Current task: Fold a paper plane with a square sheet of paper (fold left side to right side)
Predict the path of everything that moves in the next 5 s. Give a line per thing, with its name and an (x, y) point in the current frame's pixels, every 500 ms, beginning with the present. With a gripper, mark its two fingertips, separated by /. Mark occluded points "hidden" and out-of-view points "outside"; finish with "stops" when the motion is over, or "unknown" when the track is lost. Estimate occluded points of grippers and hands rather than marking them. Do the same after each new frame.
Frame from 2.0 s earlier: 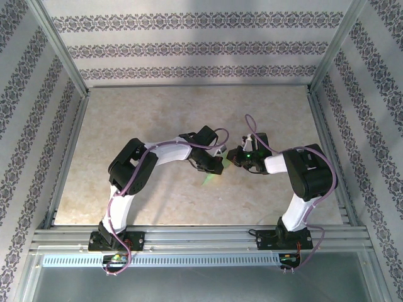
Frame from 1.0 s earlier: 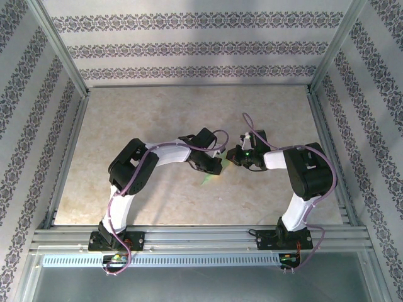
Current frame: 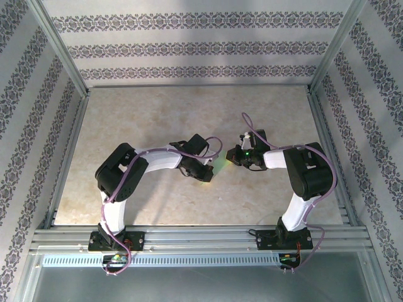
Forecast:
robot's left gripper: (210, 180)/(210, 180) (206, 181)/(206, 181) (203, 181)/(203, 182) (199, 183)/(199, 183) (189, 183)/(192, 184) (172, 162)/(182, 165) (160, 159)/(175, 163) (157, 158)/(173, 164) stops
robot's right gripper: (225, 158)/(225, 159) (225, 158)/(225, 159) (225, 158)/(225, 159) (225, 158)/(225, 159) (224, 155)/(227, 157) (218, 148)/(234, 153) (217, 158)/(230, 162) (216, 160)/(226, 163) (217, 161)/(225, 163) (221, 165)/(223, 166) (228, 161)/(228, 161)

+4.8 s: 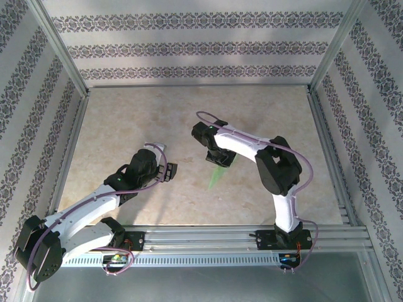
green paper plane: (222, 166) (228, 157) (234, 148) (230, 142) (212, 146) (200, 151) stops
robot's left gripper: (155, 158)/(173, 164) (152, 153)/(173, 155) (144, 150)/(166, 149) (147, 151)/(167, 149) (151, 149)/(169, 147) (151, 147)/(169, 147) (150, 147)/(169, 148) (151, 148)/(170, 149) (151, 148)/(170, 149) (151, 148)/(170, 149) (148, 147)/(167, 147)
robot's right gripper: (225, 164)/(225, 164) (236, 154)/(236, 155) (243, 149)/(243, 149) (237, 142)/(237, 142) (221, 144)/(221, 144) (207, 147)/(207, 148) (199, 147)/(199, 147) (201, 148)/(202, 149) (201, 148)/(204, 151) (205, 148)/(211, 152) (200, 149)/(209, 151)

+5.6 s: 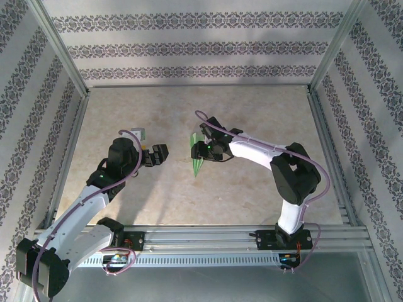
green paper plane: (198, 152) (198, 152) (197, 152) (195, 152) (197, 148) (207, 142) (215, 140) (213, 141) (211, 141) (209, 136) (207, 128)
robot's right gripper: (195, 156)/(205, 157) (194, 156)/(203, 157) (195, 157)/(201, 158) (193, 159)/(197, 159) (194, 159)/(195, 159) (210, 145)/(210, 145) (214, 148)/(214, 148) (212, 148)/(215, 148) (209, 148)/(215, 148) (205, 145)/(214, 145) (204, 136)/(213, 136)

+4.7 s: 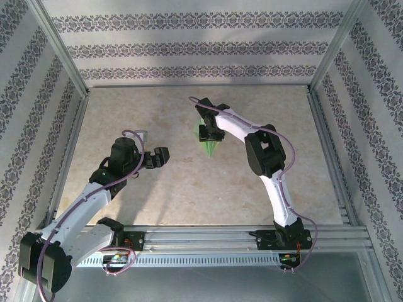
robot's left gripper: (148, 151)/(167, 151) (148, 151)/(167, 151) (148, 151)/(167, 151) (147, 151)/(167, 151) (146, 151)/(165, 150) (140, 145)/(160, 142) (132, 141)/(154, 138) (128, 140)/(151, 138) stops
robot's right gripper: (205, 140)/(214, 140) (205, 137)/(214, 137) (204, 137)/(213, 137) (203, 136)/(214, 135) (202, 137)/(223, 134) (219, 138)/(242, 135) (247, 140)/(271, 142) (272, 148)/(295, 153) (273, 154)/(296, 158) (268, 145)/(290, 147) (265, 139)/(286, 140)

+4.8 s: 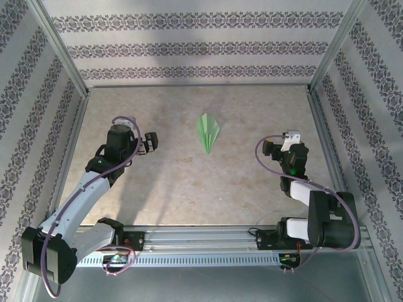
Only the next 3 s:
robot's left gripper: (130, 138)/(153, 136) (127, 138)/(150, 135) (117, 141)/(141, 139) (114, 146)/(136, 145) (119, 142)/(141, 142) stops
robot's right gripper: (269, 139)/(291, 141) (261, 141)/(281, 141) (260, 136)/(281, 136) stops

